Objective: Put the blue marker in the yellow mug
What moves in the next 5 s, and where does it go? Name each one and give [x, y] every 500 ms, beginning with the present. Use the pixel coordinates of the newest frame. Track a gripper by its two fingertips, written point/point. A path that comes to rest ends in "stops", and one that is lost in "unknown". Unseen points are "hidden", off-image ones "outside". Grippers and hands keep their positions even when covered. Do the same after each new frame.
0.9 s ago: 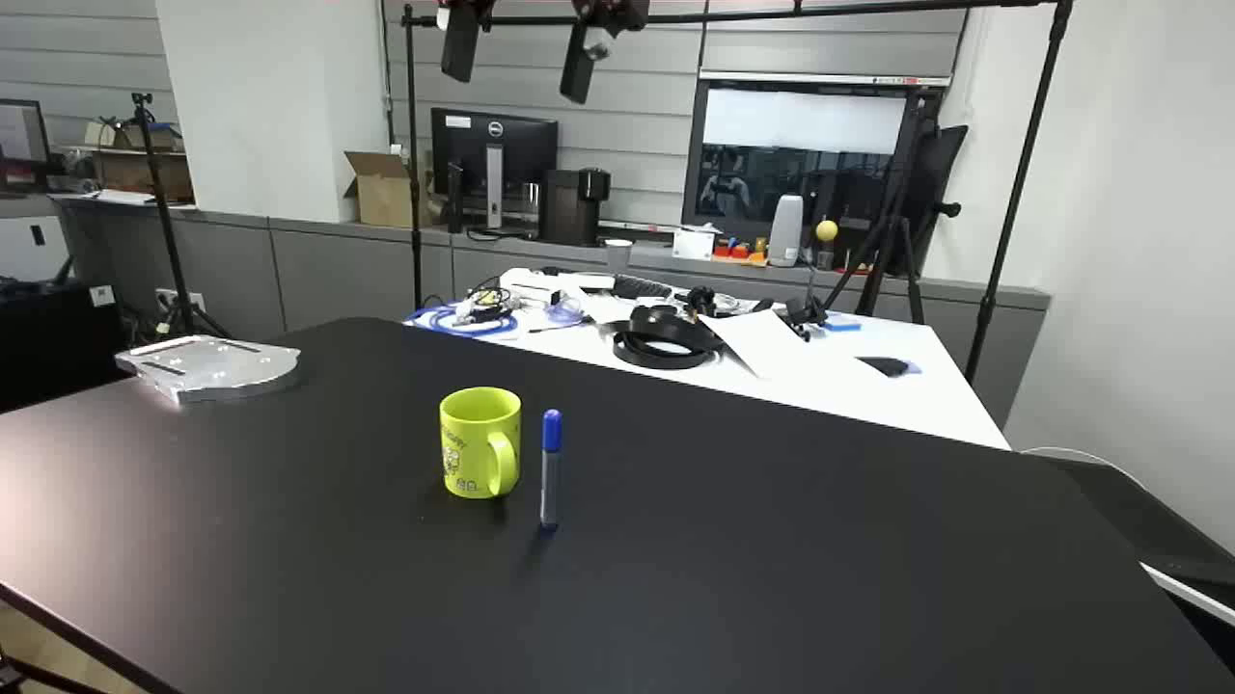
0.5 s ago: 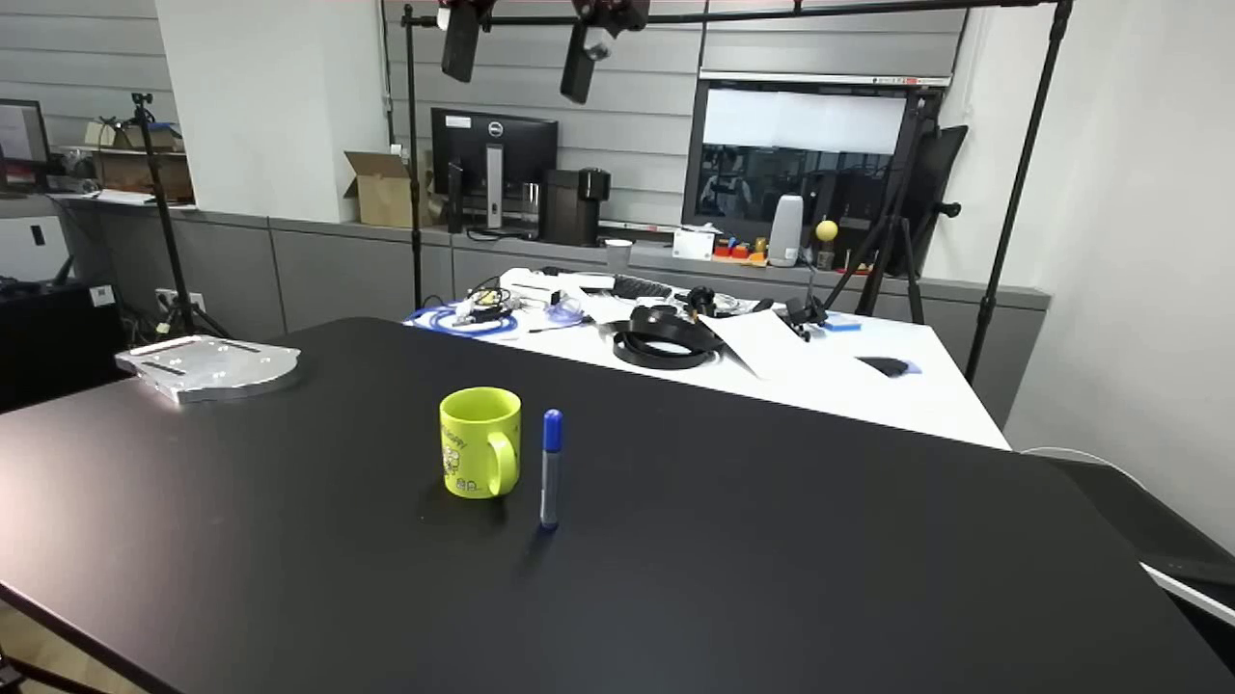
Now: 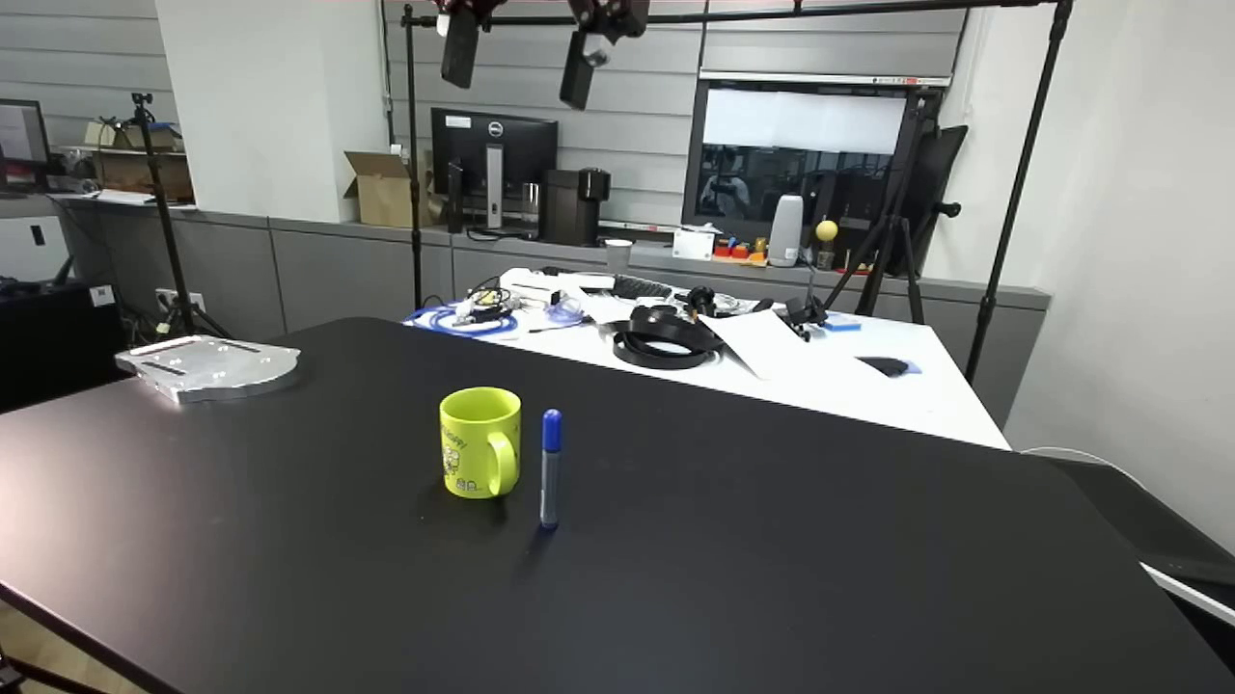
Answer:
blue marker: [550, 468] [550, 468] [550, 468] [550, 468] [550, 468] [550, 468] [550, 468] [552, 470] [552, 453] [546, 388] [539, 323]
gripper: [571, 105]/[464, 85] [613, 238]/[521, 224] [585, 356]/[506, 335] [565, 419]/[489, 393] [566, 459]/[492, 430] [589, 473]/[517, 443] [600, 459]/[529, 432] [590, 458]/[535, 438] [567, 452]/[550, 446] [573, 414]/[557, 409] [553, 313]/[537, 310]

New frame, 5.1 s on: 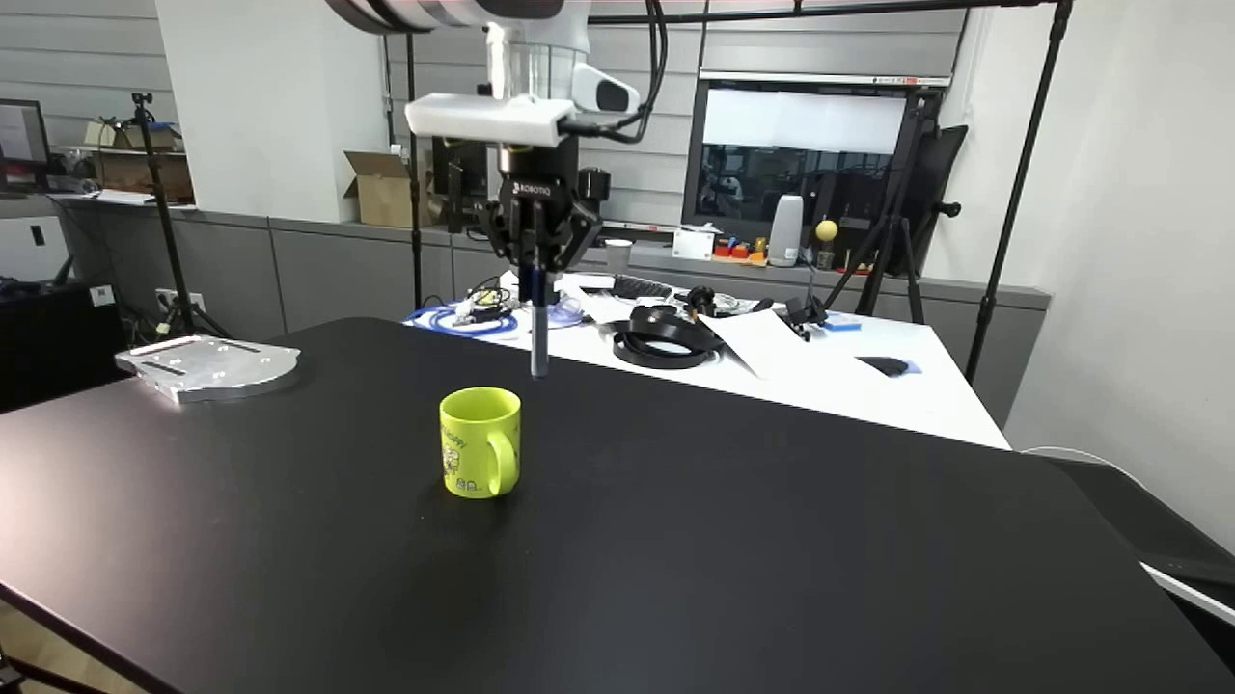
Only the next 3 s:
blue marker: [538, 314] [493, 301] [476, 335] [468, 371] [465, 398] [463, 420] [463, 430]
gripper: [544, 303]/[529, 299] [499, 282]/[483, 278] [483, 319]/[467, 314] [477, 355]/[461, 350] [475, 379]/[459, 374] [496, 383]/[444, 368] [504, 388]/[433, 364]

